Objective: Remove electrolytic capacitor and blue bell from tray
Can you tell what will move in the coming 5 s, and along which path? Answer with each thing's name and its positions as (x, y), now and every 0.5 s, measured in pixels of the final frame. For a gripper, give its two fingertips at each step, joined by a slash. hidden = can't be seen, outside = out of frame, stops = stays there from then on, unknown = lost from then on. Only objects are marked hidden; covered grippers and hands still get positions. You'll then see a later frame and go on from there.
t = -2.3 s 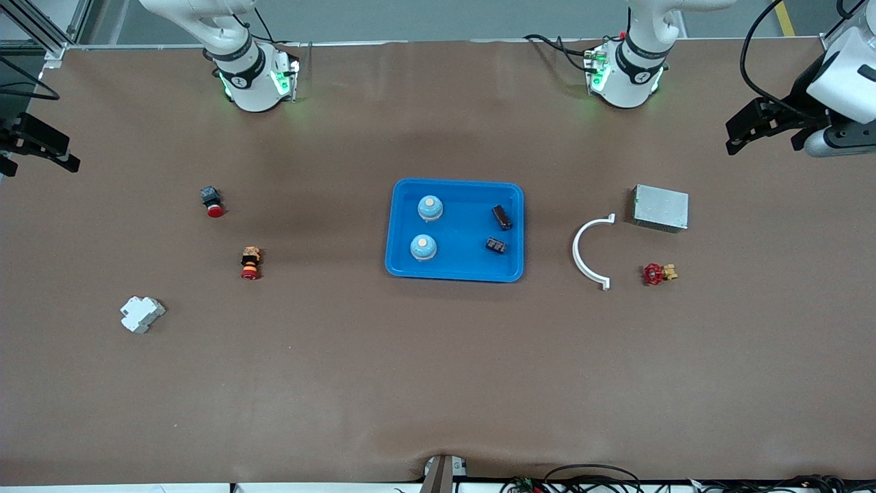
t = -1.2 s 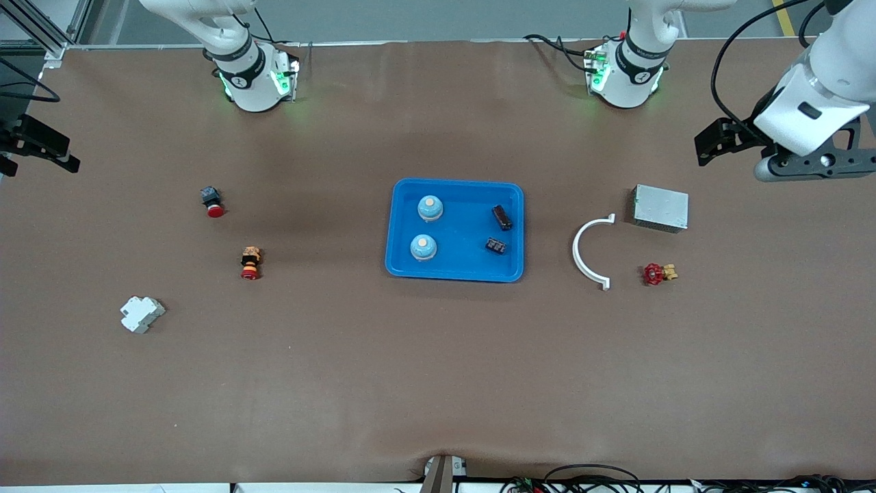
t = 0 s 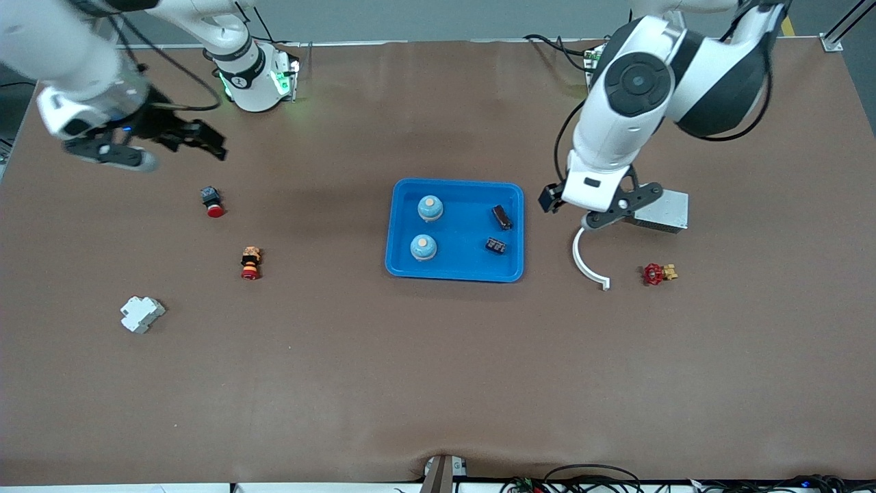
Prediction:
robot's left gripper: (553, 208)/(594, 188) (507, 222)/(537, 199) (497, 224)/(518, 206) (497, 228)/(515, 213) (498, 226)/(509, 216) (499, 227)/(506, 219) (541, 242)/(549, 233) (612, 256)/(618, 246) (617, 258)/(623, 247) (617, 259)/(622, 249) (619, 272)/(632, 248)
robot's right gripper: (182, 147)/(225, 155) (275, 139)/(313, 155) (343, 147)/(376, 167) (375, 162)/(404, 183) (395, 179)/(421, 201) (405, 193)/(429, 216) (411, 195)/(433, 218) (416, 193)/(438, 216) (418, 193)/(440, 215) (421, 198)/(440, 216) (426, 203)/(440, 218)

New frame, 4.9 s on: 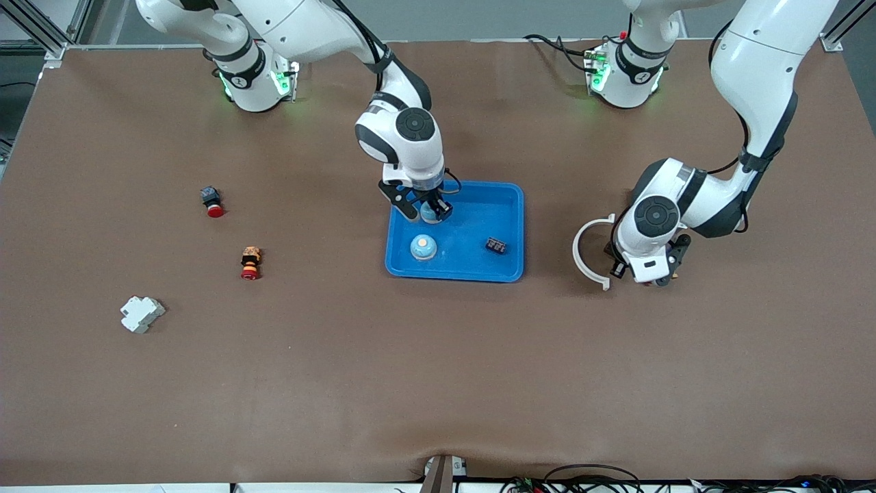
blue bell: (430, 211) (378, 218) (327, 225) (272, 238) (219, 255) (196, 257) (197, 257) (207, 259) stops
short black capacitor: (495, 246) (495, 246) (495, 246) (495, 246) (495, 246) (495, 246) (495, 246) (496, 247) (497, 248) (506, 252) (545, 255)
robot's left gripper: (617, 267)/(628, 249) (623, 281)/(639, 250) (579, 274)/(593, 242) (532, 269)/(544, 236) (516, 265)/(527, 233) (501, 260)/(511, 228) (496, 259)/(505, 227) (498, 261)/(504, 236) (499, 258)/(502, 246) (509, 262)/(513, 250) (549, 267)/(554, 254)
robot's right gripper: (425, 202)/(439, 216) (414, 202)/(429, 219) (345, 199)/(365, 215) (251, 235)/(274, 248) (204, 249)/(228, 258) (180, 254)/(202, 260) (185, 251)/(206, 257) (196, 257)/(216, 263) (190, 255)/(221, 263) (186, 258)/(220, 263) (186, 249)/(223, 262)

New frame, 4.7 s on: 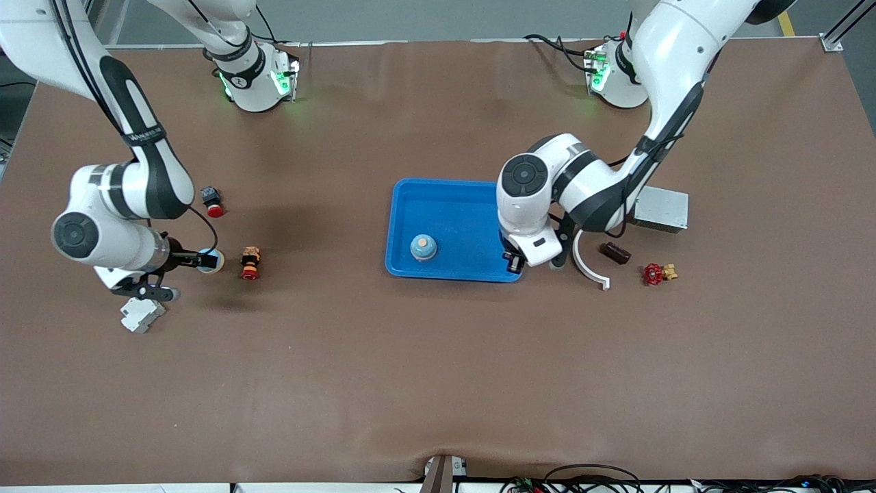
short black capacitor: (511, 253) (560, 256) (612, 262) (663, 267) (696, 270) (705, 274) (708, 284) (701, 293) (702, 298) stops
robot's left gripper: (519, 265)/(523, 252) (567, 267)/(572, 254) (622, 275)/(629, 263) (673, 281)/(683, 270) (699, 283)/(710, 273) (711, 285)/(722, 276) (712, 297)/(722, 288) (704, 307)/(713, 298) (703, 311)/(714, 305) (701, 309)/(713, 305) (693, 313)/(715, 305)
robot's right gripper: (174, 258)/(211, 263) (215, 244)/(250, 260) (280, 225)/(312, 248) (340, 209)/(369, 235) (383, 214)/(407, 240) (398, 217)/(421, 242) (406, 228)/(427, 252) (406, 233)/(427, 258) (407, 234)/(429, 259) (412, 241)/(427, 258) (416, 242)/(429, 259)

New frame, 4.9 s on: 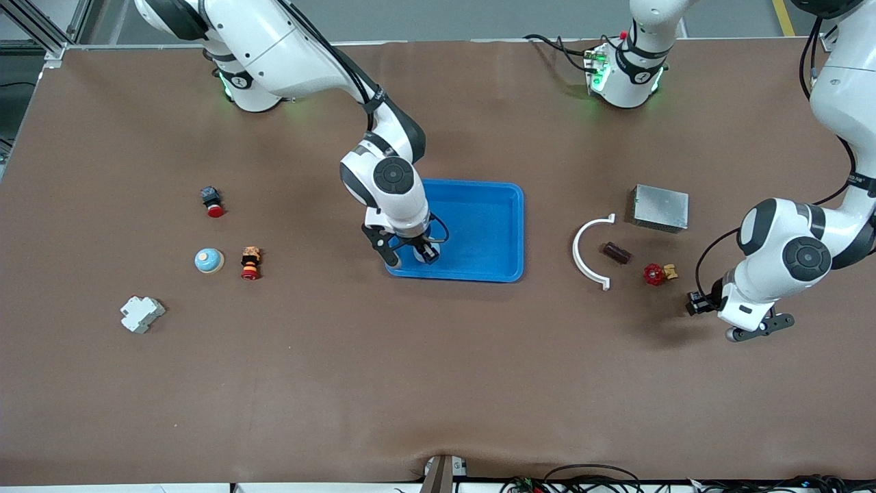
blue bell: (423, 248) (417, 249) (372, 257) (298, 275) (237, 294) (210, 304) (202, 309) (198, 311) stops
robot's left gripper: (693, 312)/(713, 305) (708, 324)/(742, 311) (733, 323)/(774, 312) (749, 324)/(800, 317) (731, 298)/(787, 294) (723, 301)/(782, 299) (670, 315)/(725, 314) (696, 292)/(749, 283) (741, 219)/(800, 210) (776, 169)/(840, 164) (784, 159)/(846, 155)
robot's right gripper: (415, 242)/(428, 258) (409, 238)/(423, 255) (366, 252)/(383, 269) (278, 274)/(300, 287) (216, 298)/(238, 307) (192, 306)/(214, 312) (177, 312)/(200, 318) stops

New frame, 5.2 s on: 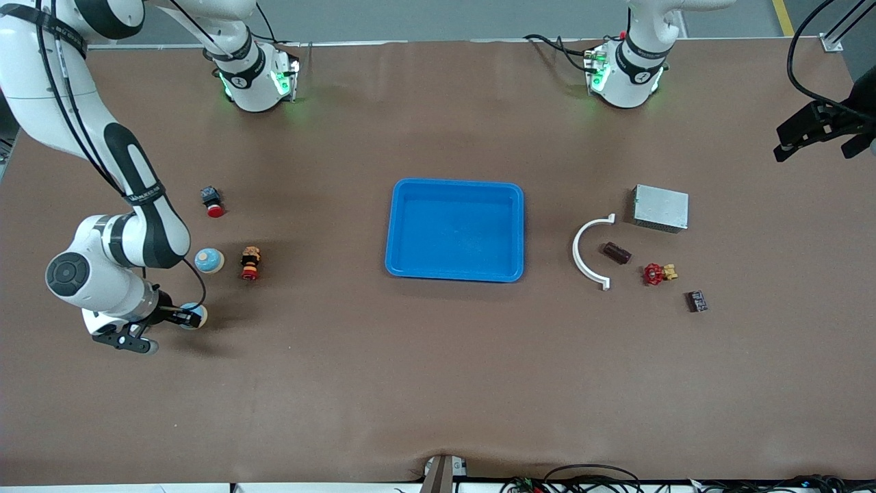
robot's left gripper: (779, 158)/(841, 155) (772, 157)/(833, 154) (772, 155)/(834, 152) (771, 149)/(832, 146) (767, 148)/(828, 145) (763, 148)/(824, 145) (753, 143)/(812, 140) (749, 142)/(809, 139) (748, 143)/(807, 140) (747, 143)/(806, 140) (750, 151)/(809, 148)
robot's right gripper: (174, 318)/(195, 323) (169, 317)/(194, 324) (164, 316)/(196, 325) (165, 314)/(198, 322) (150, 304)/(186, 312) (119, 276)/(163, 282) (107, 228)/(155, 232) (123, 212)/(172, 214) (108, 204)/(159, 205) (89, 198)/(142, 196) (71, 183)/(125, 180)

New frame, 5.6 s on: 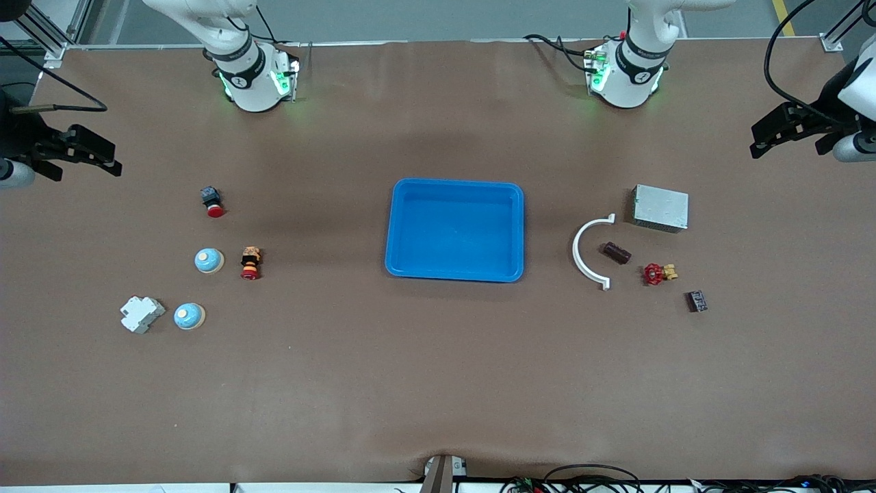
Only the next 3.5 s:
robot's right gripper: (65, 176)/(120, 171) (62, 176)/(116, 171) (63, 175)/(117, 170) (62, 175)/(116, 170) (52, 176)/(109, 172) (48, 177)/(105, 174) (46, 177)/(104, 173) (38, 169)/(97, 166)

